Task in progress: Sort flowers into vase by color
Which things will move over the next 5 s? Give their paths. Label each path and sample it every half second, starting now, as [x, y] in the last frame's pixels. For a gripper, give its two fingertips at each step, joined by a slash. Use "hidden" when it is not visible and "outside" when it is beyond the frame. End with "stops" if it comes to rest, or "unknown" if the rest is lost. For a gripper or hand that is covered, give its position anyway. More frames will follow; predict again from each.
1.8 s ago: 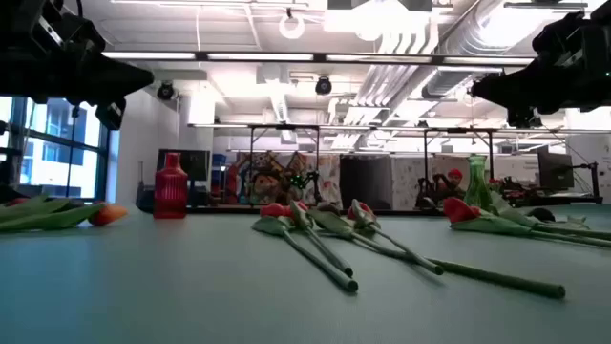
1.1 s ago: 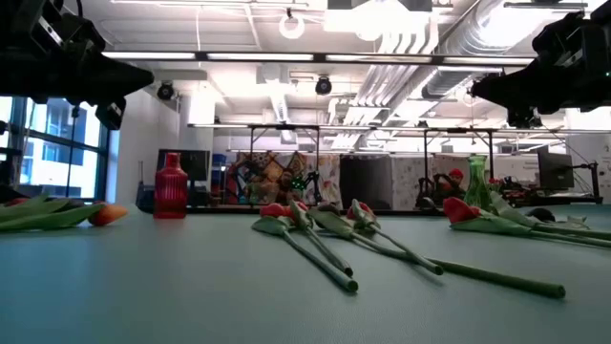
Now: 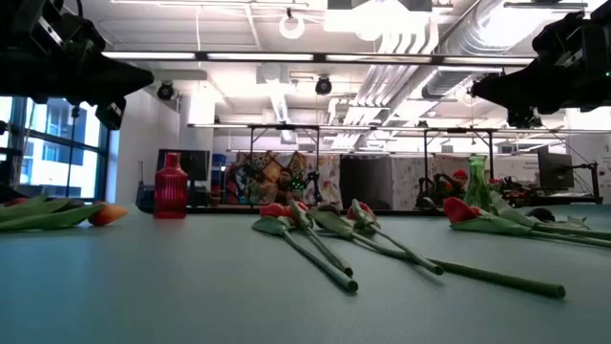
robot's left gripper: [153, 81]/[153, 81] [153, 81]/[153, 81] [157, 83]/[157, 83] [159, 81]/[159, 81] [161, 78]/[161, 78] [164, 84]/[164, 84] [164, 94]/[164, 88] [170, 109]/[170, 99] [197, 93]/[197, 82] [226, 108]/[229, 97] [226, 138]/[231, 128]
robot's right gripper: [472, 92]/[472, 92] [472, 92]/[472, 92] [472, 92]/[472, 92] [472, 92]/[472, 92] [472, 92]/[472, 92] [470, 66]/[470, 66] [487, 86]/[487, 86] [469, 90]/[469, 90] [440, 40]/[440, 40] [435, 82]/[435, 82] [508, 140]/[513, 139]

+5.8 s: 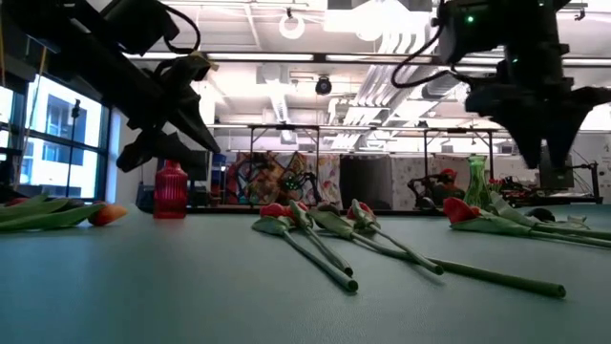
dark purple tulip: [569, 224] [569, 224] [569, 224] [569, 224] [569, 224] [569, 224] [569, 224] [569, 224] [559, 212] [535, 127] [531, 31]
robot's left gripper: [207, 168]/[218, 154] [210, 167]/[222, 153] [211, 167]/[222, 154] [215, 165]/[225, 153] [218, 162]/[228, 149] [219, 160]/[230, 147] [219, 160]/[230, 148] [219, 161]/[229, 148] [218, 161]/[229, 149] [218, 161]/[228, 149] [216, 164]/[226, 153]
robot's right gripper: [537, 168]/[561, 167] [533, 175]/[557, 171] [526, 188]/[550, 184] [556, 196]/[582, 195] [569, 211]/[596, 208] [559, 211]/[586, 208] [532, 222]/[557, 219] [549, 229]/[554, 228] [535, 213]/[537, 213] [496, 117]/[497, 117] [490, 9]/[490, 9]

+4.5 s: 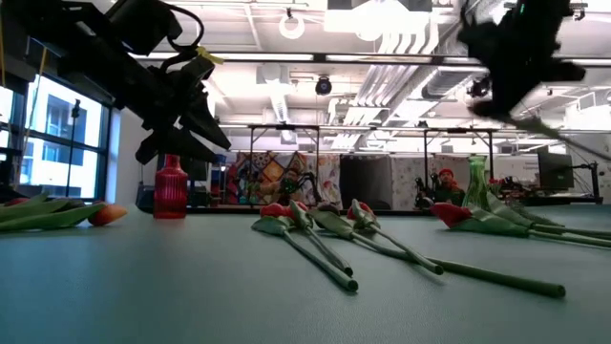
dark purple tulip: [535, 127] [531, 31] hidden hidden hidden hidden hidden hidden hidden hidden hidden
robot's left gripper: [218, 161]/[228, 149] [216, 164]/[226, 153] [213, 166]/[224, 155] [212, 166]/[223, 155] [212, 166]/[223, 155] [213, 167]/[223, 155] [213, 167]/[223, 155] [212, 167]/[223, 156] [213, 167]/[223, 156] [213, 166]/[224, 155] [228, 150]/[237, 136]
robot's right gripper: [496, 117]/[497, 117] [490, 9]/[490, 9] outside outside outside outside outside outside outside outside outside

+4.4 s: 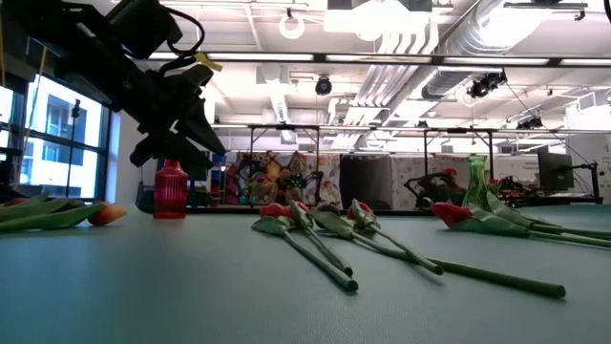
tulip with long green stem: [525, 221] [525, 221] [525, 221] [525, 221] [525, 221] [525, 221] [525, 221] [525, 221] [525, 220] [523, 203] [515, 127]
robot's left gripper: [213, 167]/[223, 156] [227, 151]/[236, 137] [231, 146]/[239, 132] [231, 145]/[239, 131] [243, 125]/[248, 107] [243, 121]/[246, 103] [242, 121]/[244, 103] [241, 121]/[242, 103] [240, 125]/[242, 109] [232, 135]/[235, 119] [219, 145]/[220, 130]
robot's right gripper: outside outside outside outside outside [474, 78]/[492, 81] [511, 161]/[527, 161] [516, 210]/[533, 210] [514, 230]/[527, 230] [506, 219]/[506, 220] [447, 106]/[447, 107]

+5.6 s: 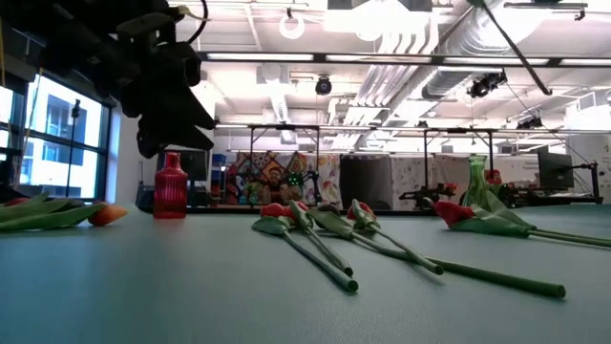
tulip with long green stem: [504, 34] [563, 32] hidden hidden hidden hidden hidden hidden hidden hidden hidden
robot's left gripper: [211, 147]/[213, 130] [233, 125]/[238, 107] [231, 124]/[239, 107] [231, 125]/[239, 108] [231, 125]/[239, 108] [231, 125]/[239, 108] [231, 125]/[239, 108] [232, 124]/[240, 107] [232, 124]/[240, 107] [232, 125]/[240, 108] [224, 130]/[231, 110]

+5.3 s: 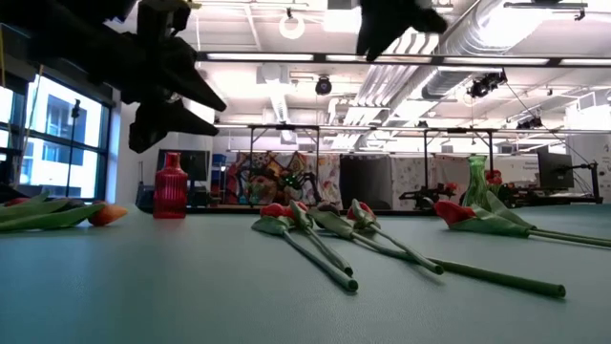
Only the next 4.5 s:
red tulip: [384, 234] [384, 234] [384, 234] [385, 235] [401, 234] [426, 233] [451, 232] [456, 232] stops
robot's left gripper: [216, 133]/[222, 112] [177, 148]/[180, 127] [150, 170]/[153, 151] [141, 174]/[142, 154] [140, 173]/[142, 153] [149, 171]/[152, 153] [165, 171]/[171, 155] [170, 172]/[178, 157] [201, 141]/[210, 121] [204, 137]/[213, 117]
robot's right gripper: [362, 59]/[368, 63] [321, 152]/[330, 154] [324, 203]/[333, 203] [327, 228]/[336, 228] [326, 209]/[327, 209] [341, 67]/[342, 67] outside outside outside outside

